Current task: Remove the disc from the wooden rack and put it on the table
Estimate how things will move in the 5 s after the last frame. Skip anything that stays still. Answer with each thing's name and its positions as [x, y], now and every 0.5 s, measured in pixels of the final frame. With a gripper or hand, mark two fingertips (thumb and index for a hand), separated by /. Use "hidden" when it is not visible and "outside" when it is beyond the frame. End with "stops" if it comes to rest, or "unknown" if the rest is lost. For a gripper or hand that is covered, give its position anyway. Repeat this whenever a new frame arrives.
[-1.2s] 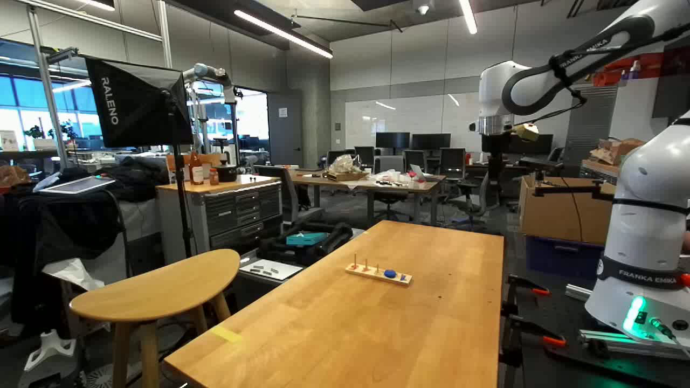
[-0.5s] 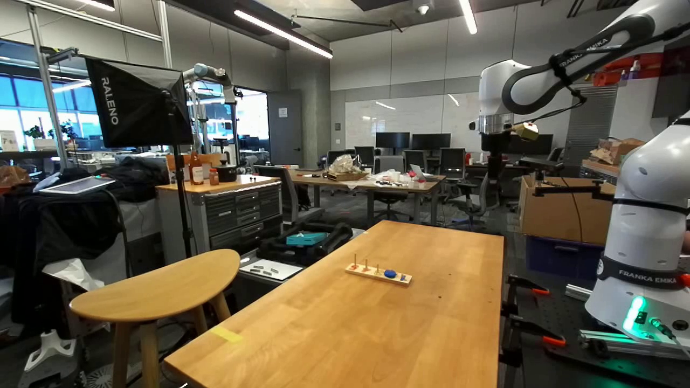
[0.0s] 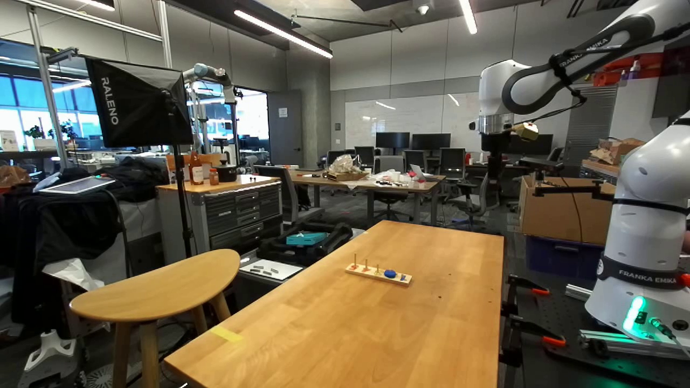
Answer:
blue disc: [390, 274] [390, 274] [390, 274] [390, 274] [390, 274] [390, 274] [390, 272] [396, 258] [402, 243] [412, 244] [421, 257]
robot gripper: [494, 183]/[496, 181] [465, 209]/[468, 205] [436, 234]/[440, 229] [406, 255]/[414, 246] [384, 272]/[395, 261] [383, 277]/[392, 270] [386, 273]/[392, 269] [392, 259]/[399, 255] [399, 245]/[405, 242] [409, 246]/[415, 242] [404, 255]/[413, 247]
human hand: outside outside [534, 193]/[525, 199] [525, 200]/[516, 206] [519, 206]/[511, 210] [523, 203]/[513, 209] [528, 198]/[520, 204] [536, 211]/[526, 217] [544, 225]/[533, 230] [548, 234]/[537, 238] [564, 184]/[554, 190]

